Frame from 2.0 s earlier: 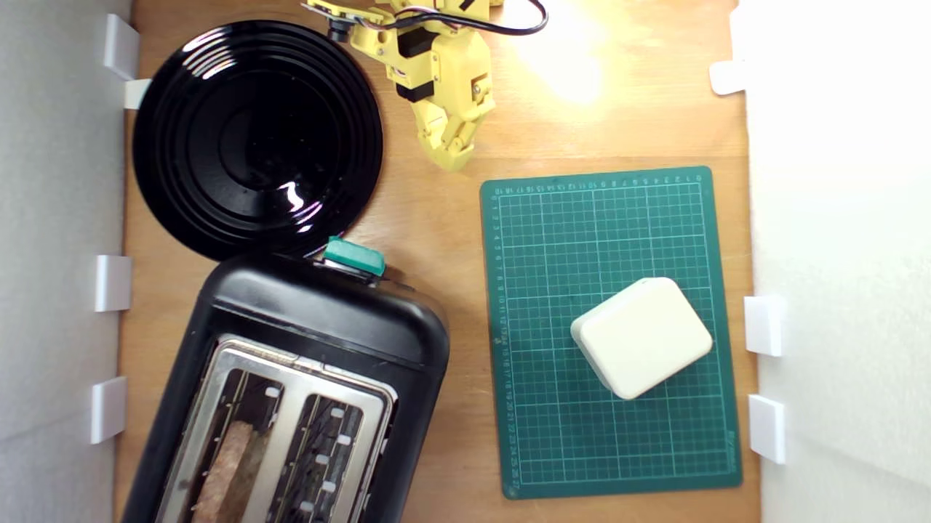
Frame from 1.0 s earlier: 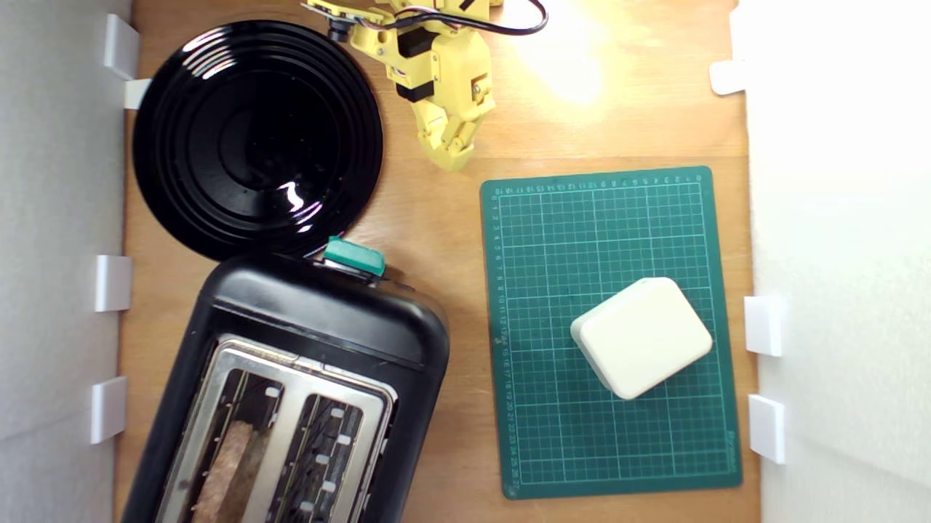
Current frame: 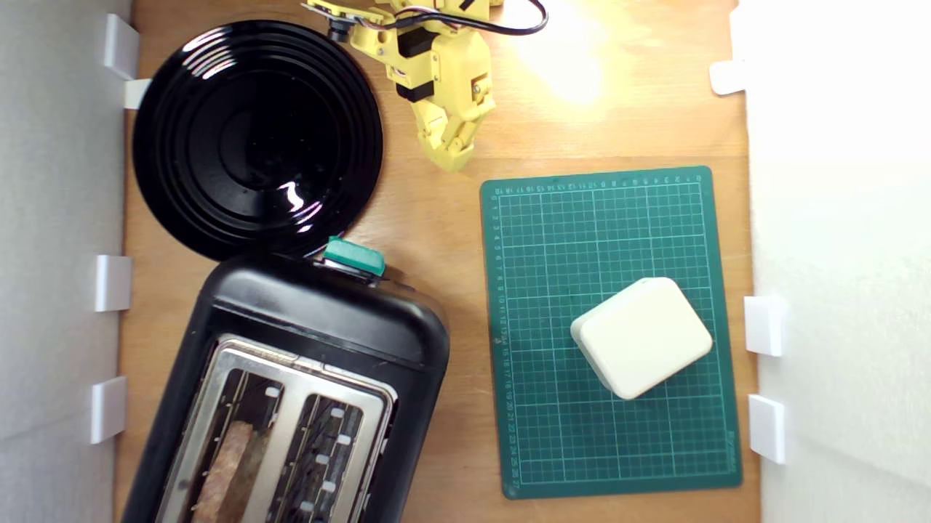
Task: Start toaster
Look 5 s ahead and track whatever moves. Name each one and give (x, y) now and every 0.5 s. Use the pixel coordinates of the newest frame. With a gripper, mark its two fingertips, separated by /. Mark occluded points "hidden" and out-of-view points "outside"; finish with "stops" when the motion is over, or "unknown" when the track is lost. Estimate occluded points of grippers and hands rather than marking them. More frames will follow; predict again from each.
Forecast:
slice of bread: (228, 475) (228, 475) (228, 475) (228, 475) (228, 475) (228, 475) (228, 475) (229, 475) (230, 474) (243, 465) (251, 460)
yellow gripper: (442, 167)/(452, 169) (436, 167)/(447, 170) (436, 166)/(446, 169) (428, 167)/(439, 170) (400, 198)/(413, 201) (383, 228)/(397, 232) (359, 243)/(373, 247) (351, 255)/(365, 259) (351, 264)/(365, 269) stops

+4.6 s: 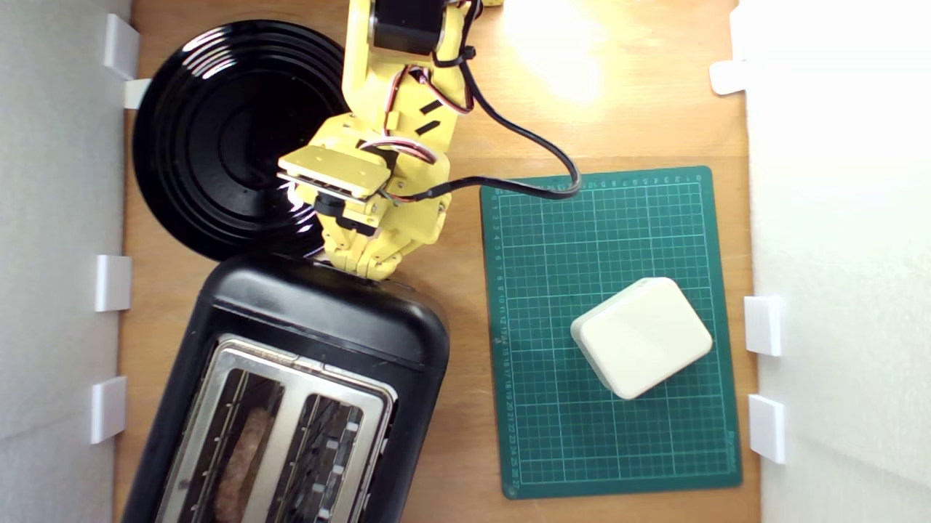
yellow gripper: (352, 272)/(365, 276) (354, 269)/(367, 274) (356, 267)/(370, 272) (358, 269)/(371, 273) (361, 269)/(374, 273) (361, 269)/(374, 273) (360, 268)/(373, 273) (360, 268)/(373, 272) (359, 267)/(372, 272) (371, 265)/(384, 270) (382, 264)/(395, 268)

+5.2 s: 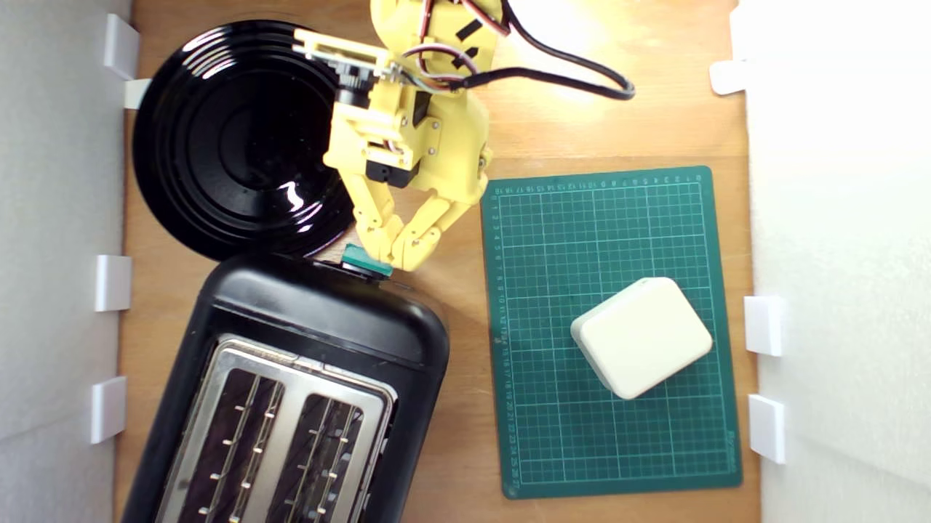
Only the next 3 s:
yellow gripper: (387, 263)/(400, 267) (416, 233)/(429, 237) (445, 203)/(457, 206) (468, 177)/(479, 179) (465, 167)/(475, 169) stops

